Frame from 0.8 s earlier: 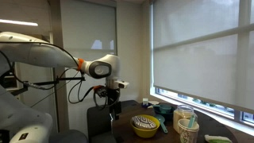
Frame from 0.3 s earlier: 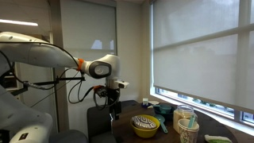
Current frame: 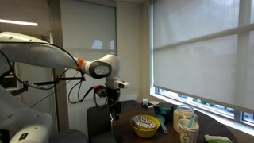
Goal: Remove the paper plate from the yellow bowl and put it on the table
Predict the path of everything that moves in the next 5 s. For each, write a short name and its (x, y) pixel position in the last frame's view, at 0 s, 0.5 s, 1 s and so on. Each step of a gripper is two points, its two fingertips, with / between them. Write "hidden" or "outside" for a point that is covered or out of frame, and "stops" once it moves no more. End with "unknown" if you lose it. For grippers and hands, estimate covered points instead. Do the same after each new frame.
gripper: (117, 119)/(112, 113) (117, 119)/(112, 113) (117, 119)/(112, 113) (117, 119)/(112, 113) (117, 119)/(112, 113) (122, 116)/(119, 108) (126, 114)/(128, 106) (125, 121)/(130, 114) (130, 121)/(136, 113) (130, 122)/(137, 115) (132, 124)/(135, 121)

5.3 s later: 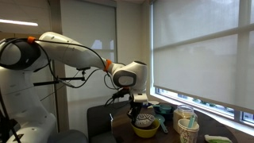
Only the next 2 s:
patterned paper plate: (144, 120) (144, 121) (143, 95) (135, 86) (127, 96)
gripper: (134, 123)/(134, 122) (136, 118)/(136, 118) (135, 94)/(135, 93) (130, 86)/(130, 86) (124, 96)/(124, 95)

